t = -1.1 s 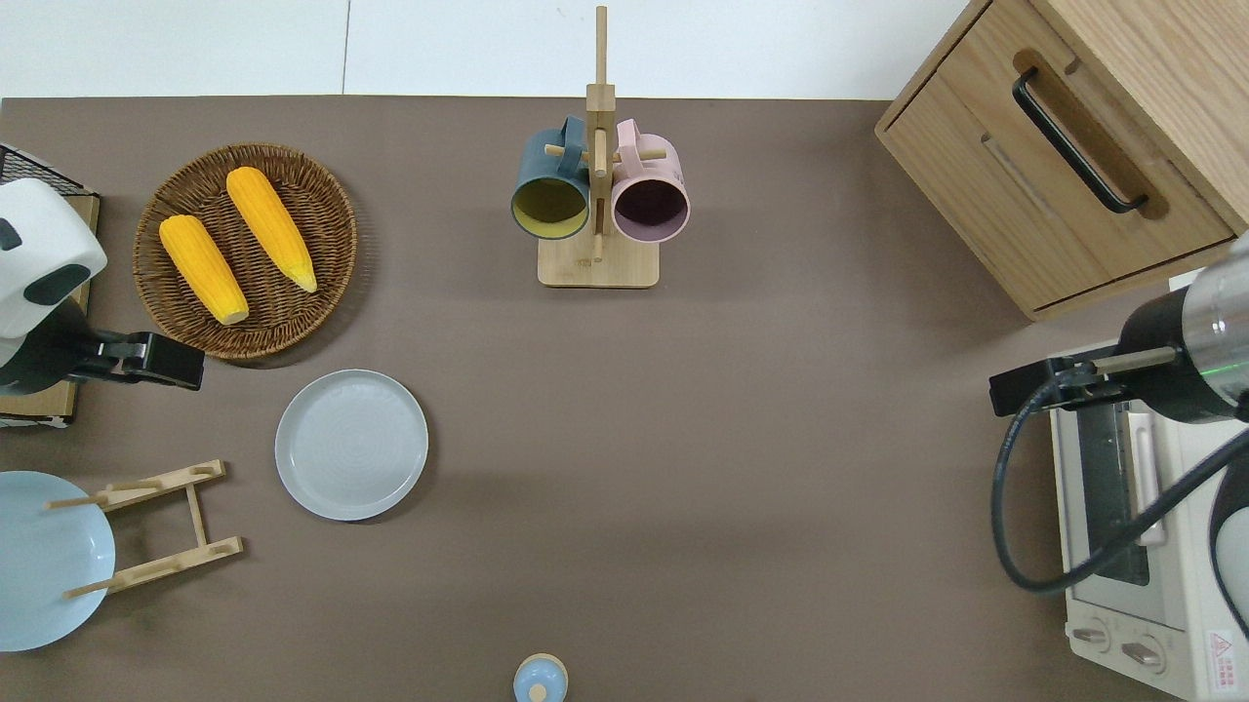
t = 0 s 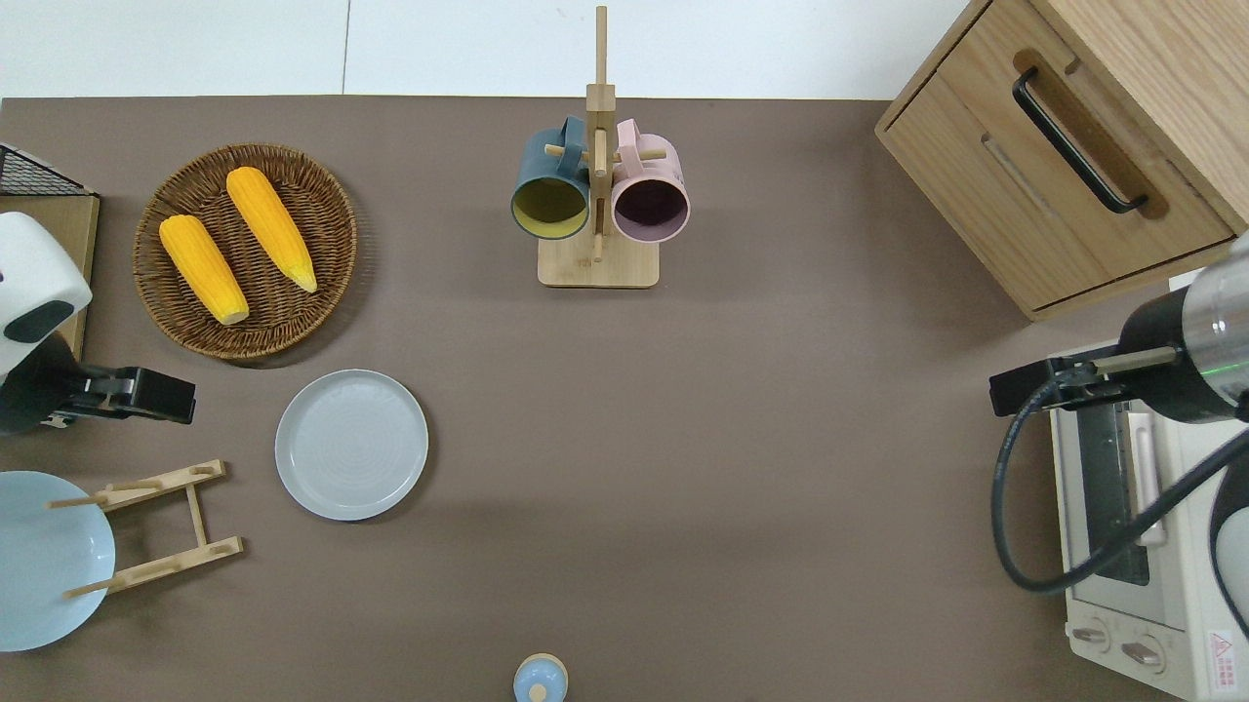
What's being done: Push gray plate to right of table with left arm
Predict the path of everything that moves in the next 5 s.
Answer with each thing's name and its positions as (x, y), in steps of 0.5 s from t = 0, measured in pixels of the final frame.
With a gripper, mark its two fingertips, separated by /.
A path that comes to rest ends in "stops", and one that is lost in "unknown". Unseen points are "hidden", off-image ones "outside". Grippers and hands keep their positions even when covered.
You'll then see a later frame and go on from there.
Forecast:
gray plate: (351, 445) (351, 445) (351, 445) (351, 445) (351, 445) (351, 445) (351, 445) (351, 445) (350, 446) (357, 450) (379, 449)
left gripper: (195, 388)/(191, 419) (214, 437)/(212, 463) (249, 461)/(249, 484) (274, 468)/(274, 489) (299, 462)/(299, 483) (310, 458)/(310, 477) (314, 456)/(314, 476) (318, 454)/(318, 474) (304, 454)/(304, 474) (306, 449)/(306, 468) (328, 447)/(328, 466)

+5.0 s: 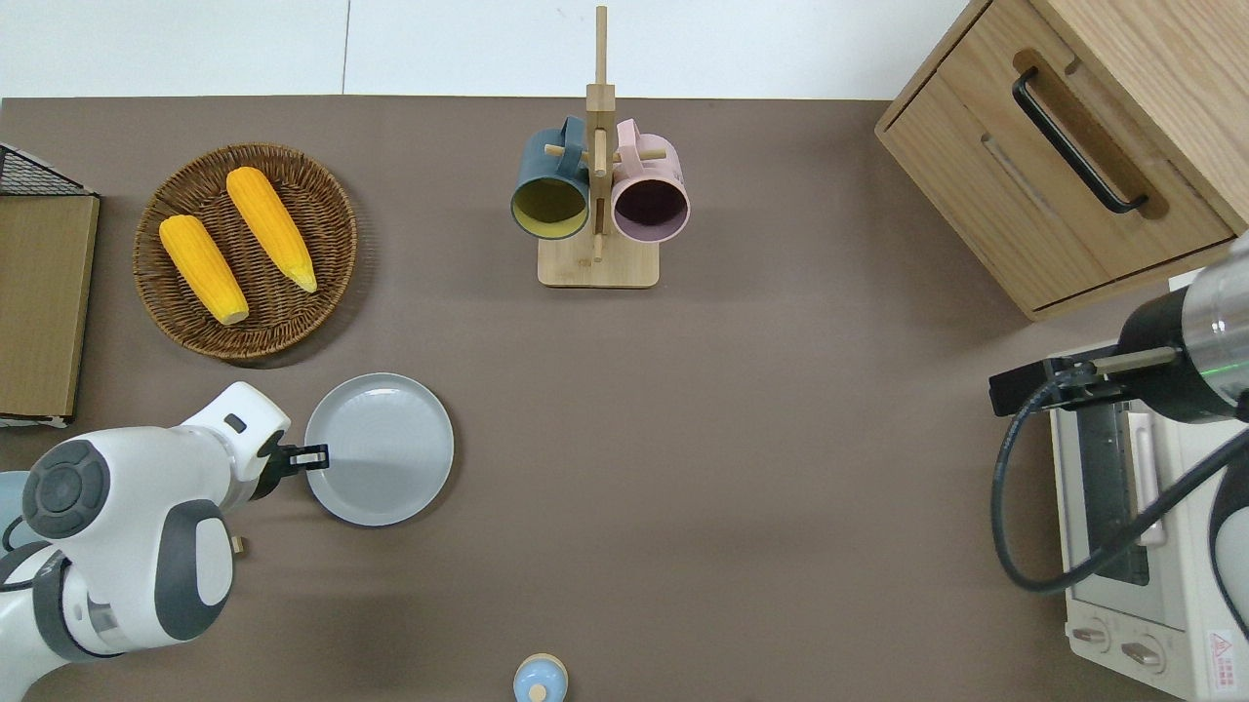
gray plate: (379, 449) (466, 445) (612, 450) (686, 444) (731, 437) (763, 437) stops
left gripper: (328, 447)/(328, 466) (423, 443)/(423, 462) (578, 450)/(582, 469) (655, 449)/(660, 467) (700, 441)/(705, 460) (734, 443)/(740, 460) (740, 439)/(744, 457) (739, 425)/(743, 444) (692, 413)/(696, 434) (601, 401)/(603, 425) (440, 400)/(437, 427)

